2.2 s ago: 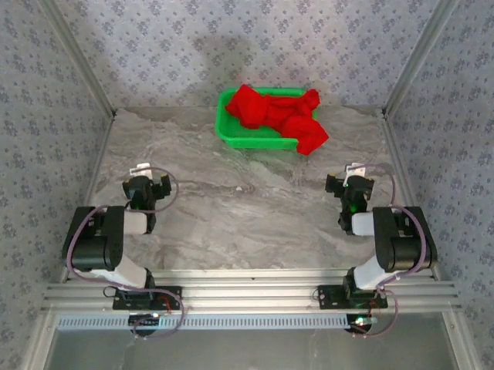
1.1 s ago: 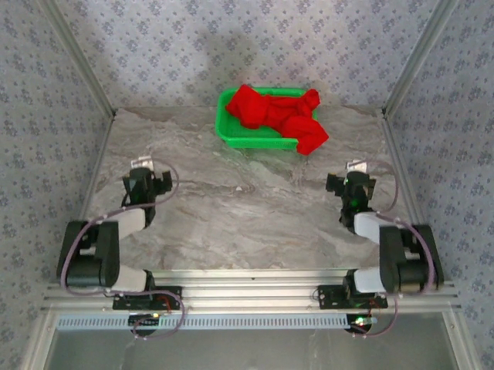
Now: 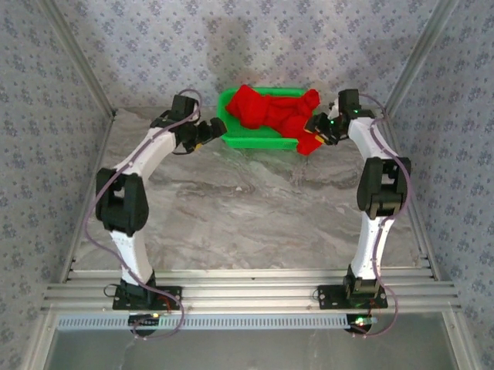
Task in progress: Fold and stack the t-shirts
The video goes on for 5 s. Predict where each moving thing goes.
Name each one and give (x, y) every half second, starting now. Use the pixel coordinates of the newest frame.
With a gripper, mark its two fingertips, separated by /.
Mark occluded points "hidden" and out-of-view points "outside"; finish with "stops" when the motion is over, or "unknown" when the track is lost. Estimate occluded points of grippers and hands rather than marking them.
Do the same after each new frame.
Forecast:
green plastic basket: (266, 118) (266, 118) (263, 119) (261, 142) (256, 152) (211, 150) (142, 151) (132, 149) (140, 146) stops
red t-shirt: (279, 116) (278, 116) (276, 116) (274, 142) (270, 152) (250, 145) (262, 155) (265, 181) (261, 186) stops
robot's left gripper: (201, 144)/(222, 132) (211, 133)/(222, 125) (217, 134)/(218, 134) (213, 157)/(215, 156) (209, 162)/(211, 162) (168, 170)/(170, 169) (108, 187)/(109, 185) (124, 190)/(126, 174) (146, 187)/(161, 162) (188, 217)/(204, 202) (199, 205)/(201, 204)
robot's right gripper: (307, 129)/(316, 137) (309, 113)/(309, 113) (303, 93)/(316, 102) (275, 136)/(295, 139) (273, 166)/(286, 162) (272, 117)/(273, 117) (310, 101)/(311, 101) (288, 165)/(289, 165) (302, 162)/(328, 167) (304, 207)/(330, 216) (304, 217)/(328, 228)

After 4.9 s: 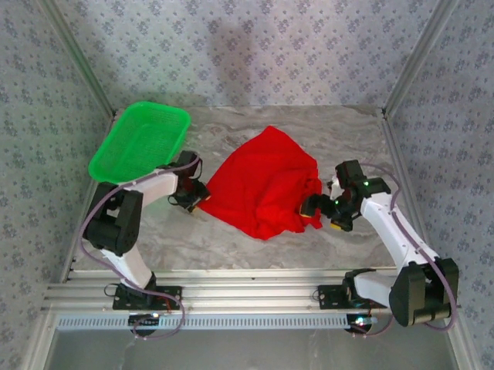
red t-shirt: (261, 186) (263, 183) (259, 186) (259, 193) (264, 188) (270, 183) (263, 180) (246, 179) (245, 179) (245, 182) (245, 188)
robot's left gripper: (199, 206)/(207, 198) (199, 183)/(199, 183) (164, 176)/(164, 176) (155, 171)/(155, 171) (141, 125)/(141, 125) (134, 114)/(134, 114) (158, 143)/(158, 143) (158, 142)/(158, 142) (159, 150)/(159, 150) (157, 159)/(157, 159) (154, 166)/(154, 166)
robot's right gripper: (304, 214)/(329, 225) (304, 205)/(323, 218) (328, 177)/(329, 177) (351, 178)/(352, 178) (369, 137)/(370, 137) (383, 124)/(384, 124) (343, 130)/(344, 131) (296, 151)/(315, 153) (287, 210)/(304, 216) (290, 213)/(294, 214) (311, 194)/(311, 195)

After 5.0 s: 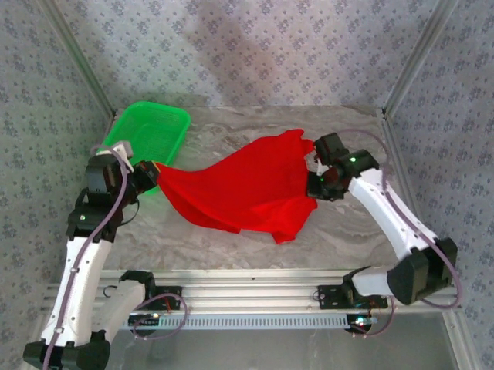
red t-shirt: (245, 188) (251, 203) (249, 206) (250, 203) (250, 203) (250, 203) (249, 201) (246, 183) (255, 132) (265, 123) (274, 89)
robot's left gripper: (154, 166)/(154, 166) (160, 170)/(160, 170) (162, 186)/(162, 186) (165, 187)/(165, 187) (165, 189)/(165, 189) (165, 189)/(165, 189) (165, 189)/(165, 189) (156, 142)/(156, 142) (141, 64)/(141, 64) (171, 39)/(171, 39) (173, 8)/(173, 8)
robot's right gripper: (313, 194)/(313, 195) (310, 189)/(310, 189) (283, 180)/(302, 179) (318, 223)/(331, 227) (317, 234)/(326, 237) (315, 233)/(324, 236) (322, 231)/(322, 231) (346, 145)/(347, 145) (403, 80)/(403, 81) (395, 59)/(395, 59) (414, 8)/(414, 8)

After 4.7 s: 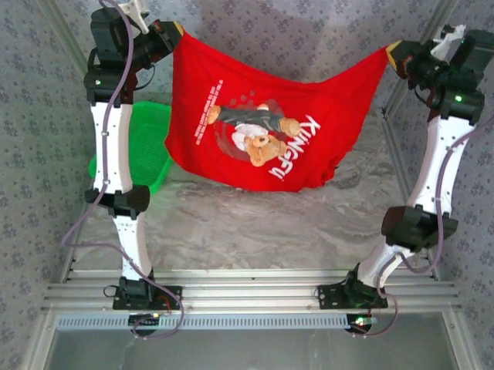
red t-shirt: (268, 120) (278, 68) (279, 131) (257, 179) (250, 194) (250, 193) (249, 189) (249, 185) stops
robot's left gripper: (178, 28)/(178, 28) outside (189, 69)/(189, 69) (168, 199)/(168, 199) (157, 231)/(157, 231) (154, 219)/(154, 219) (156, 201)/(156, 201) (157, 193)/(157, 193) (159, 192)/(159, 192) (160, 193)/(167, 188) (166, 191)/(185, 177)
robot's right gripper: (390, 49)/(390, 49) outside (387, 100)/(388, 101) (357, 206)/(357, 207) (353, 232)/(353, 232) (337, 207)/(337, 208) (339, 187)/(339, 187) (336, 169)/(336, 169) (329, 161)/(330, 161) (315, 159)/(317, 159) (320, 168)/(341, 174)

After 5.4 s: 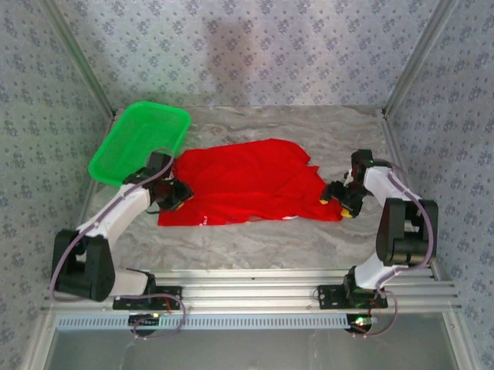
red t-shirt: (249, 184) (249, 185) (250, 196) stops
robot's left gripper: (183, 202)/(190, 196) (178, 207)/(182, 204) (176, 213)/(180, 210) (193, 184)/(201, 177) (212, 185)/(219, 179) (217, 190)/(225, 185) (215, 200)/(223, 195) (213, 204)/(221, 199) (212, 206)/(220, 202) (213, 206)/(221, 202) (214, 203)/(222, 198)
robot's right gripper: (323, 202)/(341, 213) (333, 204)/(334, 205) (345, 219)/(352, 225) (331, 168)/(346, 178) (314, 170)/(324, 176) (303, 216)/(313, 223) (303, 214)/(305, 216) (297, 200)/(297, 200) (282, 183)/(282, 183) (277, 177)/(290, 184) (305, 154)/(318, 161)

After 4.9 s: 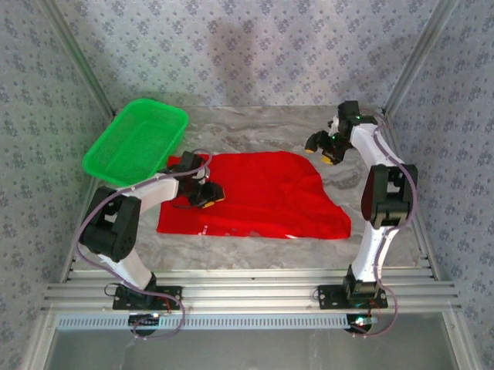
robot's right gripper: (307, 151)/(321, 159) (302, 158)/(312, 163) (311, 153)/(311, 153) (312, 145)/(313, 145) (283, 156)/(285, 156) (313, 151)/(328, 155) (317, 166)/(324, 170) (323, 164)/(324, 164) (338, 133)/(339, 133) (321, 117)/(321, 117) (293, 100)/(306, 101)

